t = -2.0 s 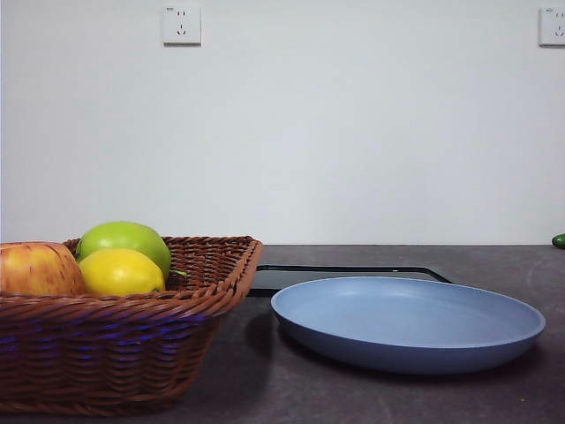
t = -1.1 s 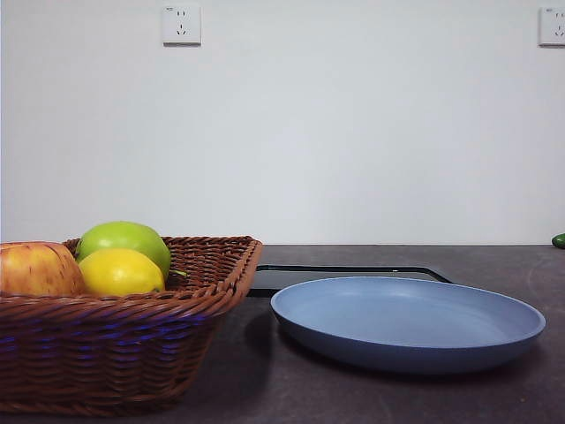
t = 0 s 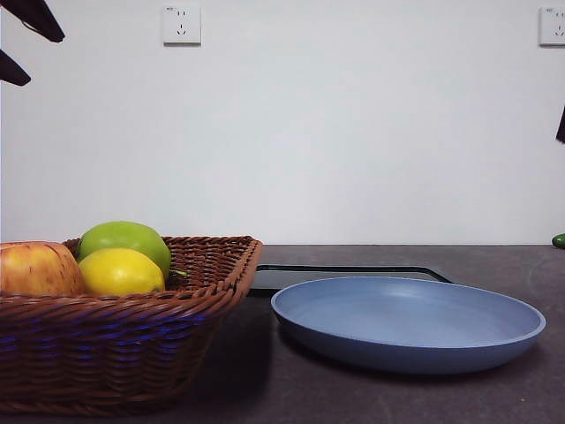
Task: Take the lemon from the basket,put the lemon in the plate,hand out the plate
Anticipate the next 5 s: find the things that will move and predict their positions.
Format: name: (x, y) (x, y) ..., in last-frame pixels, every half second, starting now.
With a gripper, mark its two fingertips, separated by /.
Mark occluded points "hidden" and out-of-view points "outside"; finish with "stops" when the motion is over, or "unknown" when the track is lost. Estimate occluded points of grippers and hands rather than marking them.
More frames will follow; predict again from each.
blue plate: (408, 324) (408, 324) (408, 320) (416, 223) (424, 158) (428, 143) (429, 145) (435, 211) (414, 233) (400, 231) (388, 223)
yellow lemon: (121, 279) (121, 279) (121, 279) (121, 279) (121, 279) (125, 279) (130, 279) (219, 152) (338, 147) (380, 196) (367, 195)
left gripper: (27, 81)/(62, 39) (42, 77)/(79, 26) (44, 77)/(82, 25) (51, 98)/(95, 41) (65, 205)/(123, 172) (89, 277)/(164, 266) (104, 290)/(177, 286) (196, 168)/(256, 143) (312, 158)/(381, 138) (346, 192)/(425, 175) (314, 82)/(388, 31)
right gripper: (560, 140)/(563, 163) (494, 256)/(546, 279) (485, 306)/(526, 308) (507, 216)/(526, 224) (523, 154)/(535, 166) (530, 140)/(542, 153) (531, 140)/(543, 154) (535, 196)/(547, 209) (512, 222)/(523, 233) (499, 223)/(510, 233) (482, 213)/(492, 222)

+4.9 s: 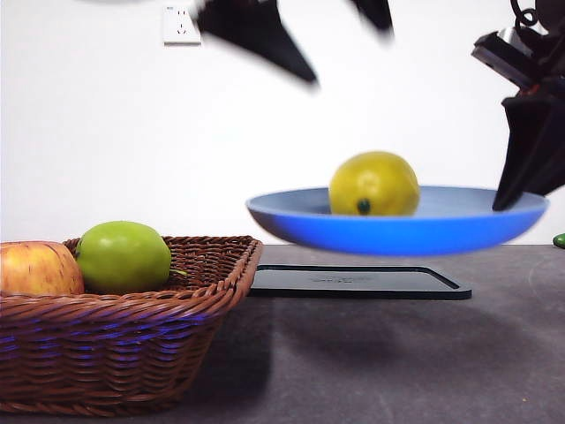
blue plate: (397, 220) (364, 230) (355, 252) (360, 267) stops
yellow lemon: (374, 189) (350, 211) (347, 240) (352, 257) stops
left gripper: (314, 82)/(388, 31) outside outside outside outside (110, 15)/(141, 0) (59, 33)/(78, 0) (42, 28)/(59, 0) (40, 21)/(57, 0) outside outside
right gripper: (497, 209)/(508, 219) (444, 223)/(452, 229) (426, 245)/(439, 251) (434, 189)/(456, 197) outside outside outside outside outside outside outside

